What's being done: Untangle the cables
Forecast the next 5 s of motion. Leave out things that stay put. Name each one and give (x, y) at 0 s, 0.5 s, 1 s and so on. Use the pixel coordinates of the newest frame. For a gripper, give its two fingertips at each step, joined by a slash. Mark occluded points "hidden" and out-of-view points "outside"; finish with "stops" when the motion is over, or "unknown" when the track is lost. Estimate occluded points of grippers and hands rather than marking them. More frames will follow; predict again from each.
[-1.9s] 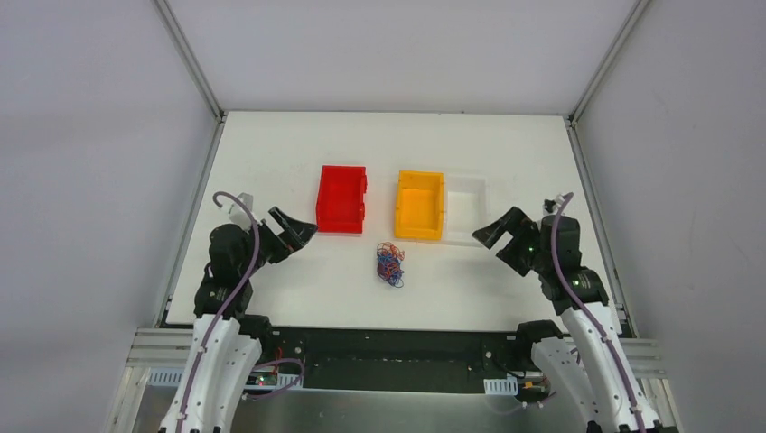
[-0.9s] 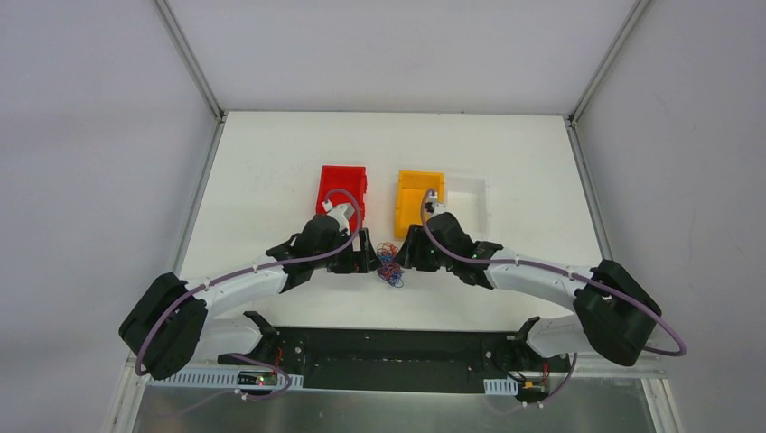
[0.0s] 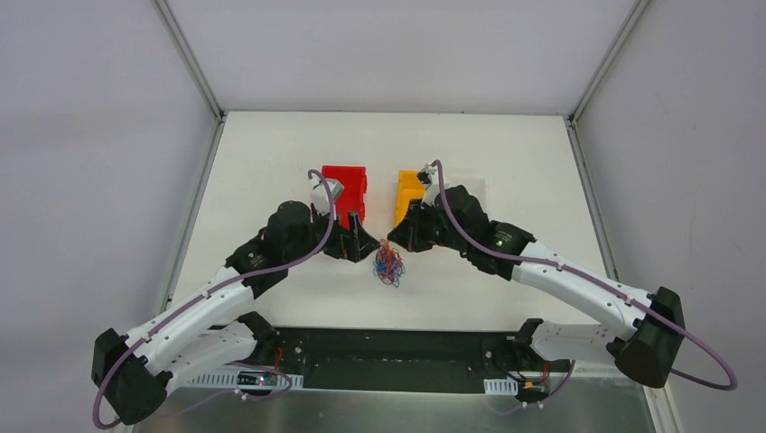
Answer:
tangled cable bundle: (389, 266) (385, 273) (384, 268) (386, 266) (384, 262) (396, 261) (404, 259) stops
thin orange cable: (388, 254) (385, 258) (384, 252) (386, 245) (385, 235) (370, 225) (339, 220) (341, 231) (343, 237) (346, 243) (347, 245)
thin blue cable: (387, 267) (384, 273) (383, 268) (384, 266) (382, 263) (388, 253) (389, 250) (385, 256) stops
yellow bin: (420, 205) (420, 205) (420, 205) (420, 205) (420, 205) (420, 205) (420, 205) (422, 194) (426, 173) stops
translucent white bin: (466, 211) (466, 211) (466, 211) (466, 211) (466, 211) (466, 211) (466, 211) (466, 203) (466, 188) stops
robot's left gripper: (355, 234)/(380, 243) (366, 230)/(382, 248) (384, 242)/(384, 242) (385, 239)/(385, 239) (389, 228)/(389, 228) (343, 197)/(343, 197) (301, 198)/(301, 198) (314, 204)/(314, 204) (321, 213)/(321, 213) (331, 220)/(331, 220) (330, 224)/(330, 224)
robot's right gripper: (390, 235)/(390, 235) (387, 234)/(387, 234) (379, 236)/(384, 235) (405, 254)/(427, 251) (382, 265)/(394, 260) (415, 256)/(415, 256) (445, 245)/(466, 252) (429, 242)/(457, 250) (411, 205)/(436, 215) (360, 208)/(385, 209) (322, 187)/(345, 190)

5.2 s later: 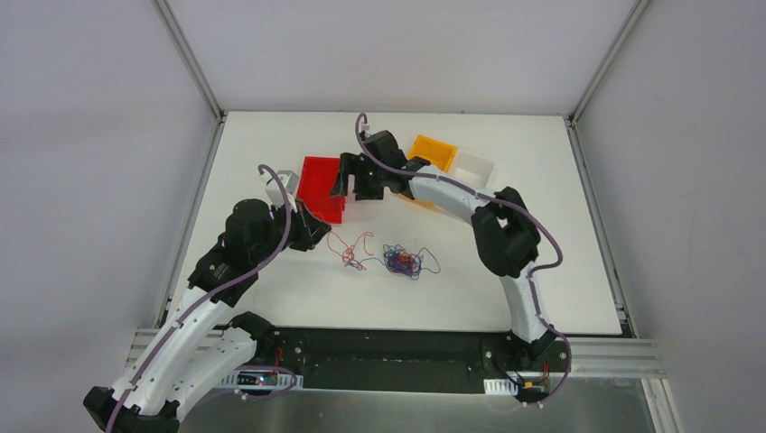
tangled cable bundle: (405, 261) (405, 261) (405, 262) (414, 263) (429, 263) (447, 262) stops
thin orange cable: (347, 245) (347, 243) (348, 242) (352, 233) (350, 225) (305, 221) (297, 233) (303, 235) (309, 218) (315, 200) (314, 160)
thin blue cable: (385, 258) (385, 258) (388, 260) (413, 254) (439, 250) (466, 253) (463, 255) stops
robot's left gripper: (330, 224)/(330, 224) (331, 218)/(331, 218) (330, 216)/(330, 216) (296, 209)/(296, 209) (277, 209)/(277, 209) (224, 208)/(224, 208) (234, 207)/(234, 207) (281, 191)/(281, 191) (300, 171)/(300, 171) (305, 135)/(305, 135) (287, 77)/(287, 77)
robot's right gripper: (332, 193)/(355, 196) (374, 241)/(395, 232) (367, 262)/(380, 251) (403, 255)/(403, 255) (460, 251)/(460, 251) (490, 255)/(490, 255) (478, 254)/(479, 255) (464, 244)/(488, 258) stops

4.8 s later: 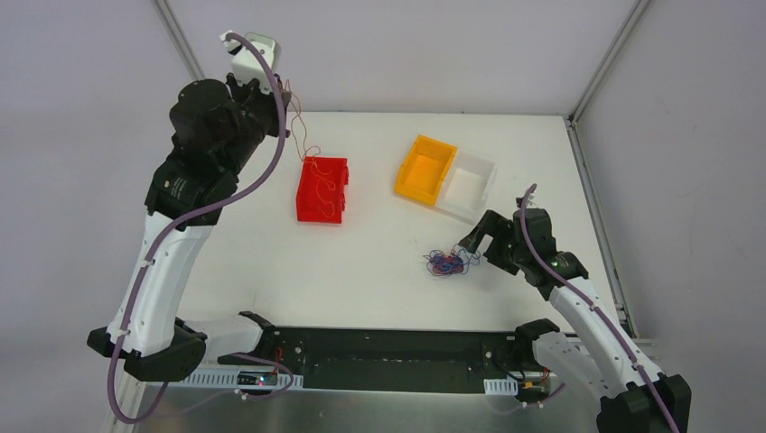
thin orange cable: (311, 159) (318, 163) (316, 174) (318, 188) stops
robot's left gripper: (290, 91)/(290, 91) (301, 71)/(301, 71) (304, 111)/(304, 111) (315, 153)/(315, 153) (326, 179)/(326, 179) (326, 177)/(326, 177) (328, 171)/(328, 171) (322, 188)/(333, 188) (318, 173)/(351, 175) (320, 231)/(352, 231) (333, 242)/(361, 240)
robot's right gripper: (461, 242)/(489, 257) (461, 243)/(489, 257) (462, 244)/(489, 258) (462, 245)/(489, 259) (462, 244)/(489, 258) (462, 246)/(489, 260) (463, 248)/(490, 262) (462, 246)/(489, 261) (463, 252)/(486, 266) (463, 242)/(484, 250) (456, 251)/(456, 251)

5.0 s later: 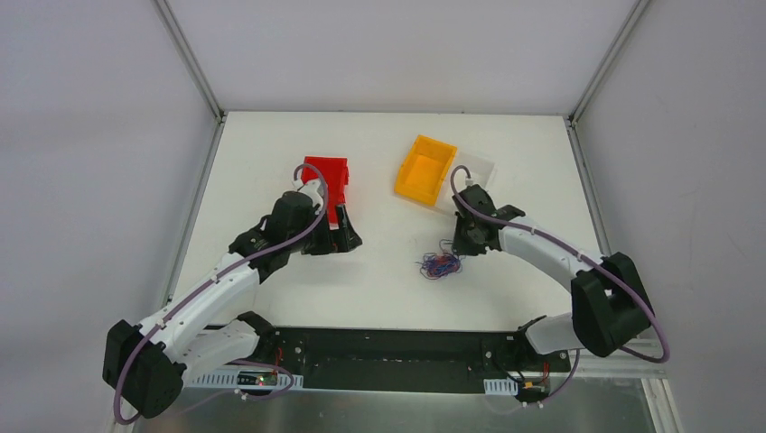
tangled cable bundle: (440, 264) (422, 253) (413, 252) (413, 252) (415, 258) (404, 258) (401, 261) (399, 261) (403, 260) (415, 256) (404, 255)
thin blue cable: (446, 257) (423, 241) (414, 238) (414, 238) (412, 240) (409, 237) (410, 229) (407, 220) (396, 197) (377, 184) (371, 183)
robot's left gripper: (333, 242)/(361, 240) (368, 230)/(387, 233) (390, 225)/(401, 232) (411, 226)/(411, 227) (412, 224)/(412, 224) (412, 213)/(412, 213) (416, 199)/(416, 199) (415, 185)/(415, 185) (378, 122)/(378, 122) (331, 101)/(331, 101) (355, 117)/(355, 117)
robot's right gripper: (457, 251)/(457, 251) (427, 224)/(427, 224) (420, 230)/(420, 230) (418, 231)/(418, 231) (418, 243)/(436, 246) (414, 254)/(436, 255) (393, 255)/(410, 250) (395, 256)/(408, 252) (409, 255)/(418, 255) (430, 258)/(447, 260) (394, 236)/(414, 228)

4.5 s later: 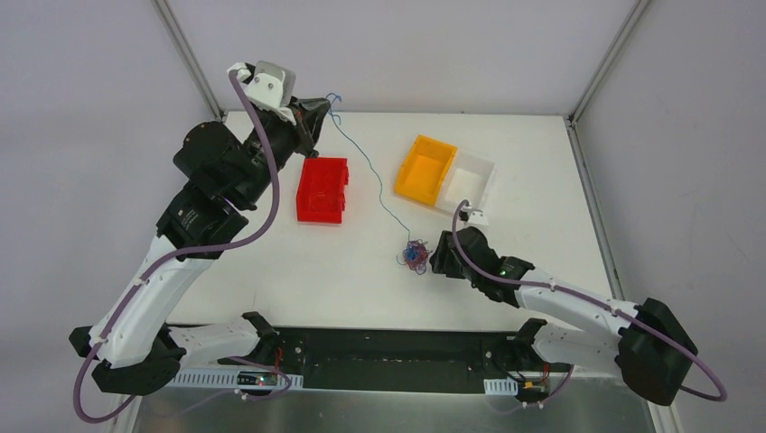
tangled cable bundle: (415, 256) (405, 256) (394, 255) (389, 254) (385, 252) stops
thin blue cable: (377, 184) (372, 183) (366, 181) (374, 182) (384, 202) (410, 206) (454, 185) (467, 177) (465, 186) stops
robot's left gripper: (329, 99)/(329, 99) (355, 117)/(355, 117) (348, 115)/(348, 115) (340, 165)/(340, 165) (361, 202)/(361, 202) (394, 195)/(394, 195) (448, 165)/(448, 165) (463, 174)/(463, 174) (461, 181)/(465, 182) (444, 165)/(470, 172) (387, 186)/(416, 199)
robot's right gripper: (431, 259)/(447, 261) (396, 237)/(417, 229) (362, 235)/(376, 225) (366, 214)/(366, 214) (381, 205)/(381, 205) (420, 187)/(420, 187) (453, 172)/(453, 172) (471, 163)/(471, 163) (471, 178)/(471, 178) (467, 163)/(485, 175) (438, 190)/(468, 201)

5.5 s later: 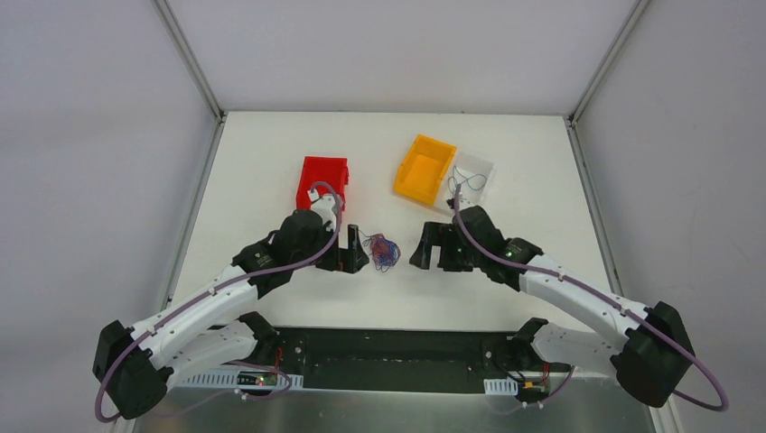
tangled cable bundle: (382, 251) (385, 250) (389, 249) (396, 246) (403, 243) (406, 244) (405, 245) (404, 245) (413, 257) stops
robot's left gripper: (339, 252)/(368, 258) (339, 263)/(369, 268) (370, 256)/(376, 257) (392, 246)/(392, 246) (397, 246)/(397, 246) (399, 248)/(399, 248) (399, 248)/(399, 248) (395, 245)/(395, 245) (343, 242)/(345, 242) (355, 252)/(378, 254) (394, 256)/(406, 257)
robot's right gripper: (411, 259)/(440, 261) (398, 260)/(427, 261) (402, 251)/(431, 252) (412, 249)/(442, 252) (415, 251)/(440, 251) (415, 252)/(428, 250) (418, 247)/(435, 243) (429, 245)/(429, 245) (471, 241)/(471, 241) (464, 238)/(464, 238) (461, 239)/(461, 239)

